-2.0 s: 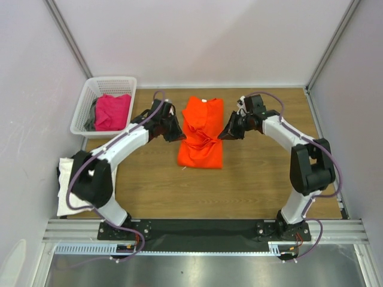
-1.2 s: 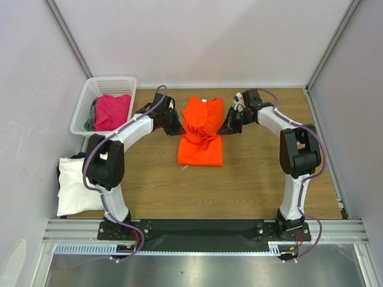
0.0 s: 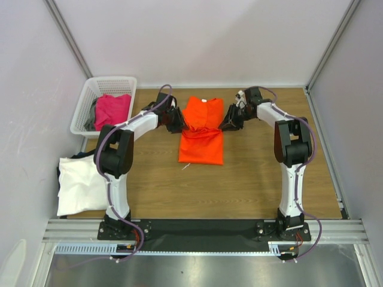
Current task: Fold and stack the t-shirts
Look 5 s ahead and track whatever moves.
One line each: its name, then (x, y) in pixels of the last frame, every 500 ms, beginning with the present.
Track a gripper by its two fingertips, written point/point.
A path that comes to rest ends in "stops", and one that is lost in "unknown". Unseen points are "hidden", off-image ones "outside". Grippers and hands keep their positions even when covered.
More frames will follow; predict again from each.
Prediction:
robot's left gripper: (184, 131)/(188, 129) (177, 114)/(189, 109) (192, 124)/(195, 123) (196, 133)/(199, 132) (196, 133)/(199, 132) (194, 108)/(200, 106) (195, 124)/(200, 123) (192, 130)/(197, 129) (182, 116)/(195, 116) (167, 159)/(182, 157) (171, 160)/(183, 157)
robot's right gripper: (219, 128)/(222, 130) (223, 111)/(229, 116) (205, 122)/(206, 122) (214, 128)/(215, 129) (217, 130)/(217, 130) (213, 105)/(216, 106) (212, 130)/(214, 130) (215, 131)/(217, 132) (215, 117)/(227, 119) (213, 165)/(226, 166) (214, 163)/(221, 165)

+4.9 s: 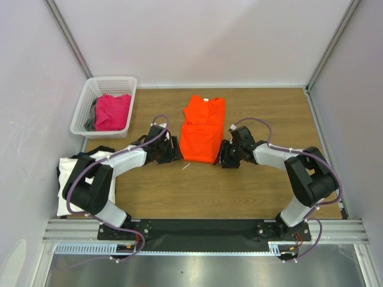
orange t-shirt: (202, 130) (202, 130) (202, 134) (199, 149) (195, 162) (195, 156) (194, 148) (193, 138) (192, 138) (191, 147) (195, 163)
robot's left gripper: (171, 161)/(183, 158) (176, 158)/(184, 156) (178, 160)/(178, 160) (175, 177)/(175, 177) (173, 172)/(173, 172) (176, 146)/(176, 146) (175, 136)/(175, 136) (174, 129)/(174, 129) (173, 133)/(173, 133) (171, 164)/(171, 164) (170, 182)/(170, 182)
robot's right gripper: (214, 164)/(222, 166) (216, 162)/(219, 163) (219, 165)/(219, 165) (221, 180)/(221, 180) (223, 177)/(223, 177) (220, 146)/(220, 146) (215, 134)/(215, 134) (211, 124)/(211, 124) (215, 133)/(215, 133) (219, 164)/(219, 164) (223, 178)/(223, 178)

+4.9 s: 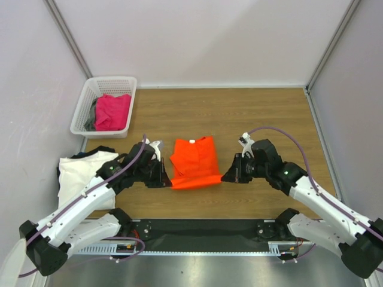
orange t-shirt: (195, 163) (196, 162) (194, 152) (191, 139) (190, 132) stops
robot's left gripper: (171, 184)/(171, 184) (172, 164)/(172, 164) (173, 143)/(173, 143) (175, 127)/(175, 127) (161, 124)/(173, 118) (181, 104)/(187, 102) (187, 126)/(188, 125) (184, 131)/(186, 130) (178, 110)/(183, 108) (176, 125)/(177, 124) (176, 126)/(178, 125)
robot's right gripper: (223, 179)/(223, 179) (221, 162)/(221, 162) (216, 138)/(216, 138) (211, 125)/(211, 125) (202, 109)/(211, 112) (200, 103)/(203, 105) (197, 118)/(200, 120) (195, 114)/(201, 117) (198, 110)/(203, 112) (202, 134)/(204, 134) (204, 141)/(205, 141)

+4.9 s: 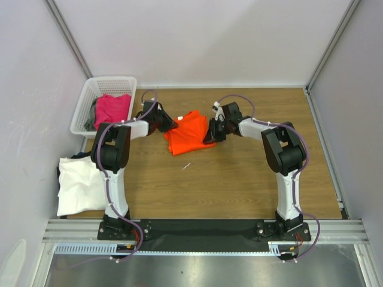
robot's left gripper: (177, 125)/(177, 125) (171, 122)/(180, 119) (165, 151)/(176, 148) (173, 151)/(174, 151) (164, 147)/(165, 147) (157, 125)/(172, 124) (165, 125)/(177, 122) (167, 124)/(177, 121) (170, 125)/(175, 124) (171, 125)/(171, 125) (165, 113)/(165, 113)
robot's right gripper: (204, 142)/(205, 142) (203, 114)/(209, 114) (208, 129)/(217, 130) (206, 143)/(211, 144) (201, 148)/(207, 149) (202, 118)/(211, 120) (202, 126)/(210, 128) (202, 127)/(208, 129) (203, 128)/(205, 129) (202, 127)/(202, 127) (199, 114)/(199, 114)

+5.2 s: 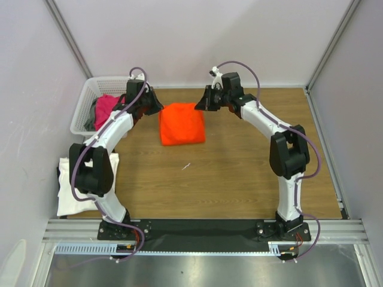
robot's left gripper: (162, 107)/(162, 107) (164, 107)/(164, 107) (163, 105)/(166, 104) (162, 89)/(173, 83) (182, 102)/(184, 101) (182, 107)/(183, 106) (173, 105)/(173, 105) (165, 108)/(175, 102) (158, 120)/(171, 114) (160, 124)/(172, 119) (170, 120)/(170, 120)
robot's right gripper: (196, 108)/(196, 108) (199, 102)/(199, 102) (197, 101)/(203, 102) (202, 91)/(210, 95) (197, 115)/(199, 116) (199, 123)/(200, 123) (201, 127)/(202, 127) (199, 117)/(206, 119) (218, 108)/(231, 113) (227, 113)/(242, 119) (233, 112)/(249, 118)

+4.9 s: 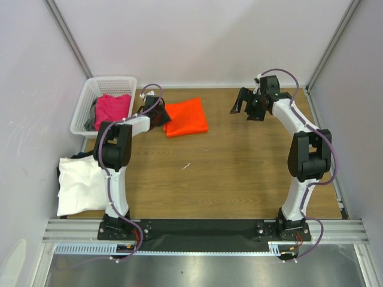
orange t-shirt: (184, 118) (186, 120) (175, 141) (154, 154) (128, 164) (114, 172) (108, 175) (102, 177) (91, 178) (80, 179) (77, 179)
robot's left gripper: (167, 121)/(171, 119) (171, 122)/(171, 122) (164, 141)/(164, 141) (141, 153)/(141, 153) (117, 155)/(117, 155) (100, 163)/(100, 163) (84, 172)/(84, 172) (76, 175)/(76, 175) (65, 179)/(65, 179) (58, 177)/(58, 177) (60, 173)/(62, 174)
robot's right gripper: (232, 112)/(248, 118) (236, 110)/(252, 116) (240, 118)/(256, 126) (246, 124)/(263, 132) (254, 122)/(270, 131) (257, 124)/(274, 133) (256, 127)/(272, 135) (255, 127)/(271, 136) (252, 121)/(268, 129) (251, 125)/(268, 133) (249, 126)/(266, 134)

